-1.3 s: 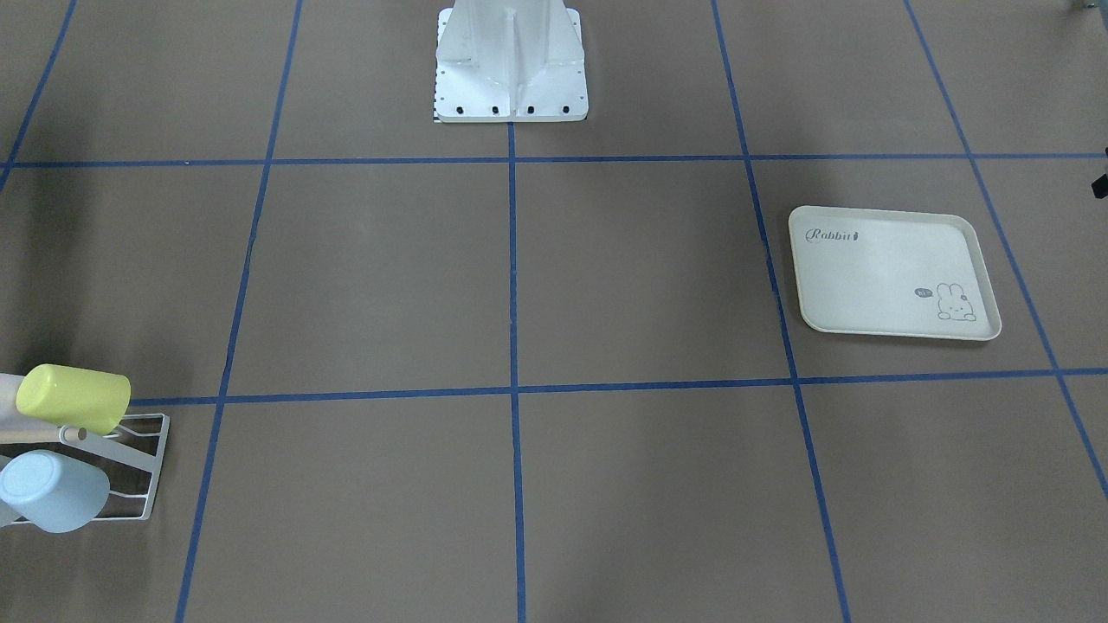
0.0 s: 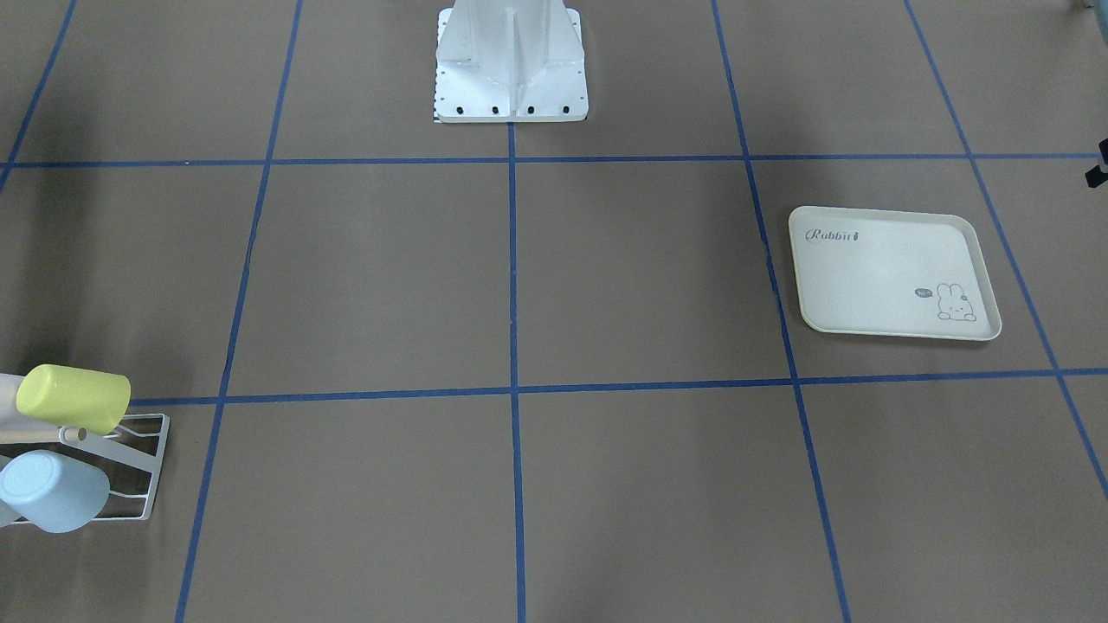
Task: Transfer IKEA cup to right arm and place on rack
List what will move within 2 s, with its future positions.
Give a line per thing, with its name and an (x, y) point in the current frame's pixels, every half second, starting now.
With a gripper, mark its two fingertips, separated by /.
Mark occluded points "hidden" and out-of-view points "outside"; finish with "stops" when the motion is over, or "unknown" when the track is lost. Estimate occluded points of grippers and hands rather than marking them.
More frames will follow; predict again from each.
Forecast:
robot's left gripper: outside/(1090, 183) outside/(1089, 181) outside/(1091, 186) outside/(1106, 203) outside

